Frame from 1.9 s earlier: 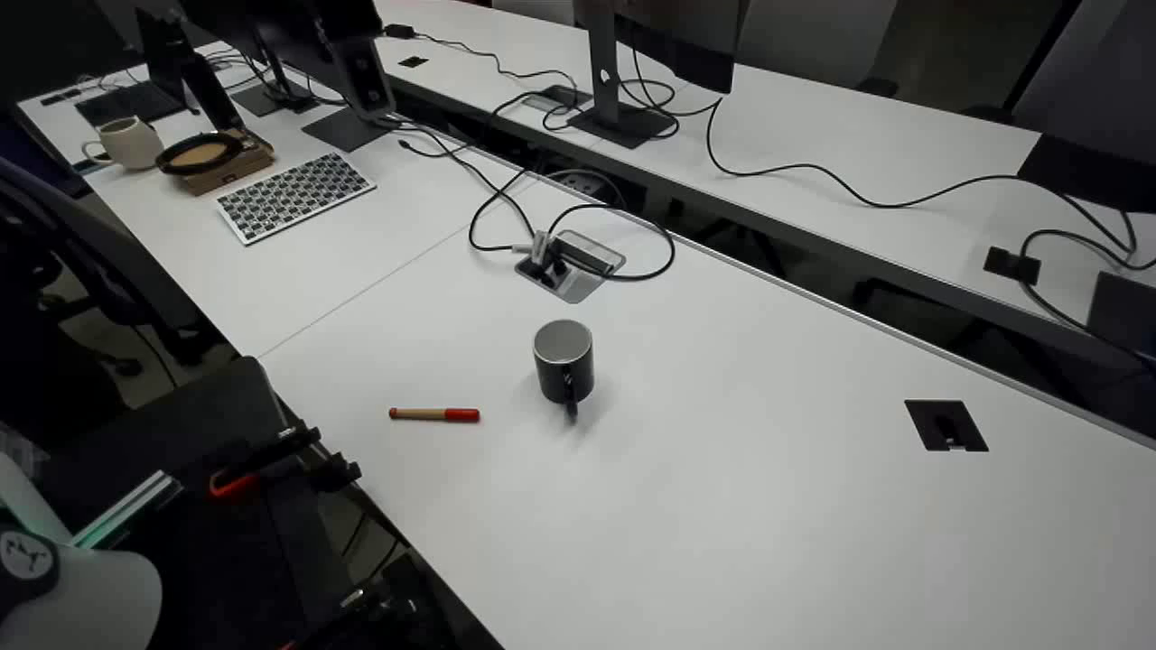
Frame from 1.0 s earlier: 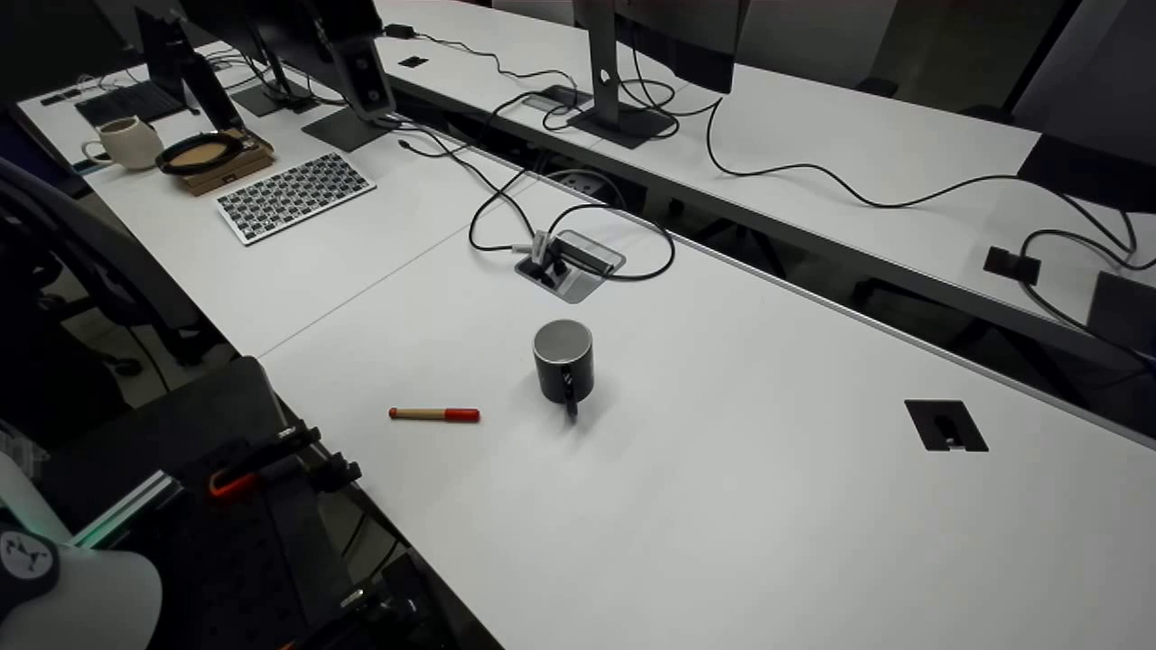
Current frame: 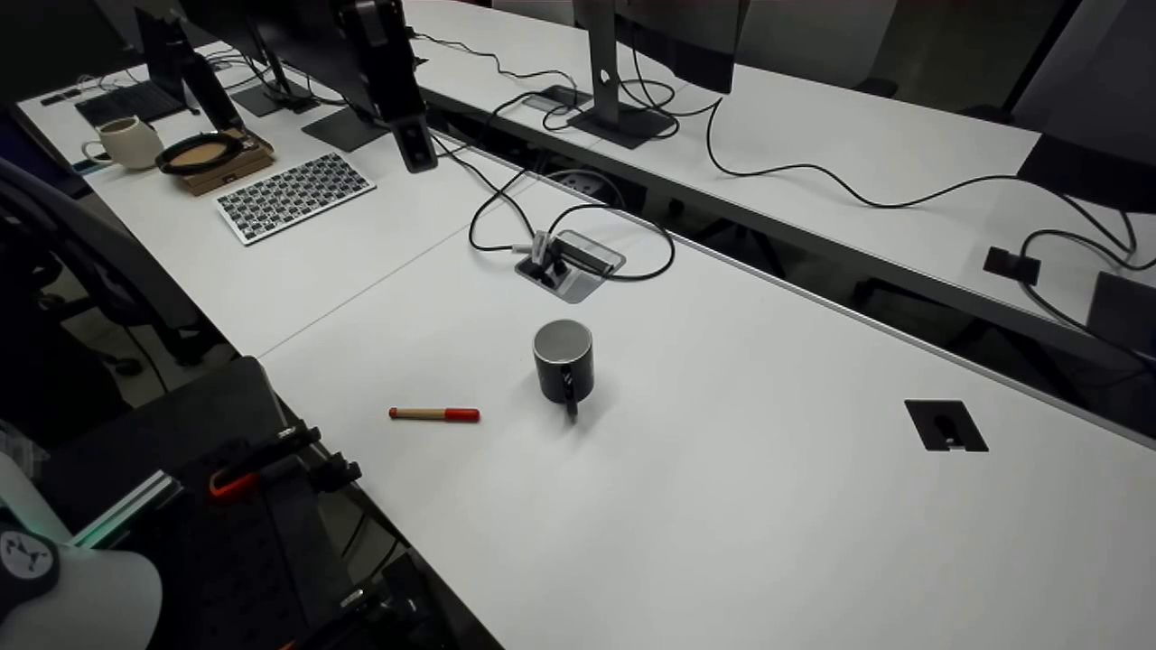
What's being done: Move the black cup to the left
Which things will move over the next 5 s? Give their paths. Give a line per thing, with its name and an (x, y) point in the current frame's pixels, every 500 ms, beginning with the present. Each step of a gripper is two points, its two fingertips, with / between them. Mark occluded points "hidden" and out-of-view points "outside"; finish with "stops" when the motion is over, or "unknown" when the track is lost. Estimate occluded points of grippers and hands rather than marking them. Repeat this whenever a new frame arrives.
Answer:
gripper: (430, 170)/(411, 118) (456, 216)/(448, 172) (487, 263)/(498, 221) (515, 302)/(540, 254) (516, 306)/(541, 258) (512, 307)/(530, 258) (503, 342)/(519, 295) (522, 362)/(544, 315) (525, 369)/(549, 324) (529, 372)/(553, 326) (519, 391)/(543, 346)

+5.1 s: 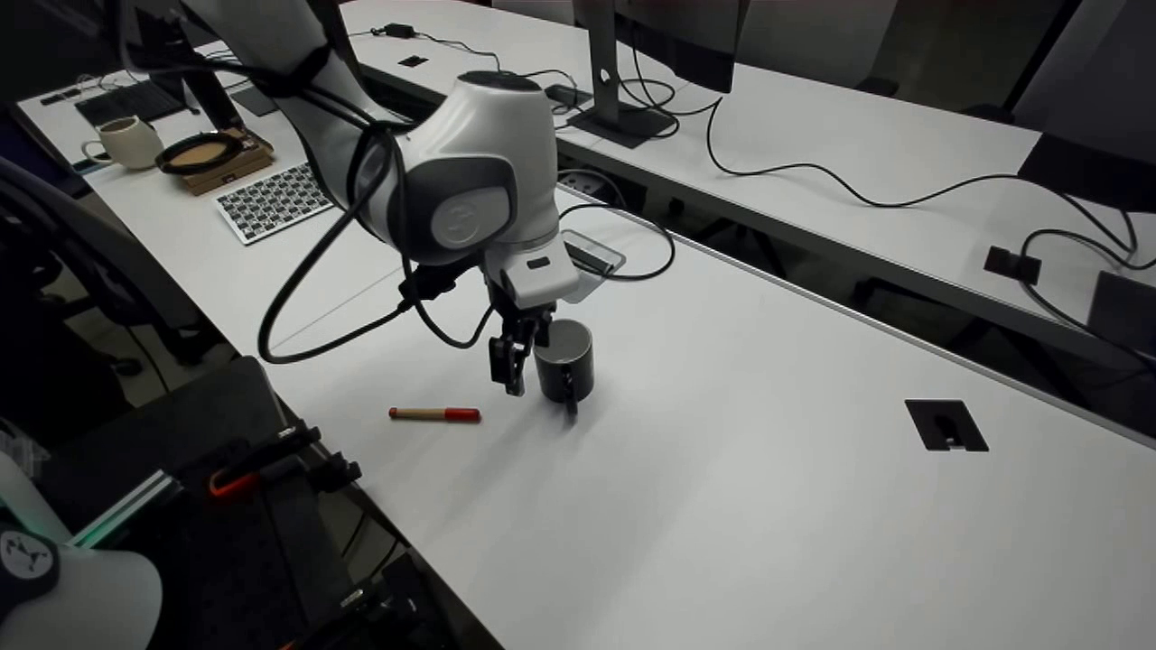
black mug: (564, 363) (563, 363) (556, 361) (551, 360) (548, 345) (543, 328) (509, 289) (478, 282) (448, 281) (418, 280) (425, 299)
gripper: (518, 392)/(543, 347) (521, 392)/(544, 349) (533, 383)/(543, 365) (538, 375)/(540, 370) (539, 369)/(542, 363) (534, 336)/(536, 330) (512, 294)/(511, 288) (467, 286)/(464, 282) (441, 279)/(436, 276) (434, 275)/(428, 273) (445, 293)/(439, 291)

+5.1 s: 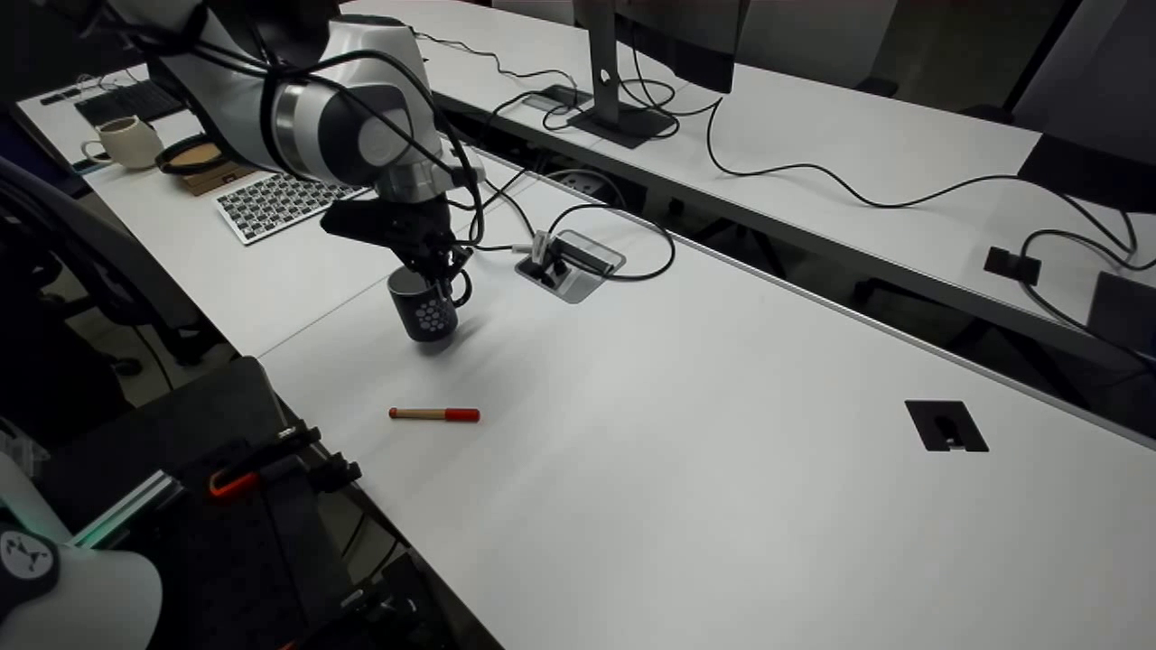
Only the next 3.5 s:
gripper: (446, 296)/(440, 294) (452, 306)/(446, 305) (461, 310)/(444, 306) (478, 307)/(432, 297) (506, 277)/(453, 266) (551, 244)/(501, 226) (592, 250)/(556, 219) (601, 260)/(572, 225)

